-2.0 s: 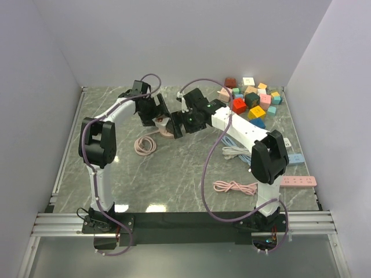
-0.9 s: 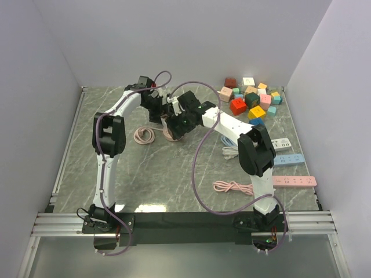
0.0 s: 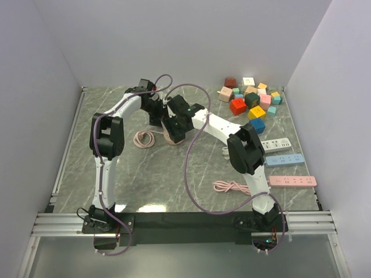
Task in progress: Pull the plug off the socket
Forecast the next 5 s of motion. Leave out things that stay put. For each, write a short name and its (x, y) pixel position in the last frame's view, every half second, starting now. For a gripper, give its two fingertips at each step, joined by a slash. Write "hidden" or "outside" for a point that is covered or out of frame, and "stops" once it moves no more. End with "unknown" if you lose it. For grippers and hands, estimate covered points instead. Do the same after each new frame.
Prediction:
round pink socket: (174, 136) (174, 138) (174, 137) (172, 140) (173, 141) (175, 141) (175, 141) (172, 141) (171, 142) (172, 143) (174, 145)
black cube plug: (176, 133) (177, 137) (180, 134) (179, 137) (180, 137) (183, 137) (196, 132) (228, 124) (246, 119) (244, 116) (245, 115)
white cube plug: hidden hidden (174, 123) (176, 125) (177, 126) (179, 126) (180, 127) (178, 129) (178, 130) (179, 131) (181, 133)
robot's left gripper: (165, 127)/(178, 122) (149, 112)/(162, 103) (149, 125)/(162, 115) (156, 135)/(168, 124) (160, 139)/(170, 130) (168, 136)/(171, 133) (167, 136)/(171, 133) (165, 135)/(169, 133) (165, 136)/(169, 134) stops
robot's right gripper: (171, 138)/(182, 133) (172, 142)/(184, 137) (173, 135)/(184, 136) (173, 135)/(182, 140) (172, 136)/(182, 141) (173, 135)/(183, 141) (190, 124)/(200, 129) (230, 123)/(240, 131) (237, 120)/(245, 128) (238, 106)/(249, 118) (202, 120)/(215, 129)

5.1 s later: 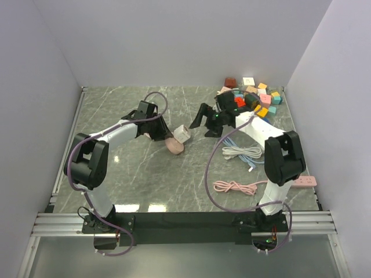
round pink socket: (174, 145) (174, 147) (175, 147) (178, 142) (180, 138) (174, 144) (174, 145) (173, 145) (172, 143) (212, 151) (240, 165)
white cube plug: (182, 134) (182, 136) (182, 136) (186, 131) (194, 118) (205, 104) (221, 101) (224, 106) (223, 107) (226, 114) (227, 114)
robot's left gripper: (168, 138)/(172, 136) (168, 139)/(173, 137) (168, 140)/(172, 137) (172, 131)/(176, 129) (174, 135)/(179, 133) (168, 138)/(173, 136) (167, 140)/(172, 138) (167, 139)/(171, 137) (165, 138)/(169, 136) (201, 140)/(204, 139) (236, 157)/(240, 155)
robot's right gripper: (191, 127)/(205, 135) (179, 130)/(193, 138) (175, 135)/(185, 142) (183, 123)/(192, 130) (183, 130)/(193, 135) (199, 105)/(208, 111) (216, 99)/(225, 106) (219, 105)/(227, 112) (221, 95)/(233, 106) (246, 96)/(260, 110) (260, 104)/(273, 119)

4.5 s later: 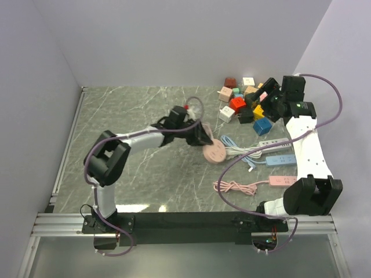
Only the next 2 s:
round pink socket: (214, 151) (241, 165) (253, 165) (243, 169) (241, 171)
robot's left gripper: (209, 144)/(212, 143) (239, 158)/(243, 155) (246, 165)/(258, 156) (232, 168)/(247, 164) (198, 128)/(214, 126)
robot's right gripper: (249, 98)/(262, 112) (261, 105)/(274, 120) (259, 110)/(273, 124) (259, 108)/(273, 123) (249, 110)/(263, 120)

